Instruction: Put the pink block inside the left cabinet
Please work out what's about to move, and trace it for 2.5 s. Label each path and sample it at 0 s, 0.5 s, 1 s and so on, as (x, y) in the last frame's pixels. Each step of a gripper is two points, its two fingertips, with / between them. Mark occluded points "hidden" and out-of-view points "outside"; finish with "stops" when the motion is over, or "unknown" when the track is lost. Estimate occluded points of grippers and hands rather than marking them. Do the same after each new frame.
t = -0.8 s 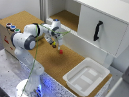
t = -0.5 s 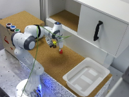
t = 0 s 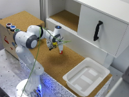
pink block: (61, 52) (61, 52) (61, 52) (62, 47) (63, 38) (65, 30)
gripper: (61, 50)/(60, 45) (62, 51)/(61, 46) (62, 51)/(61, 47) (63, 48)/(62, 46) (64, 36)/(63, 35) (65, 26)/(63, 25)

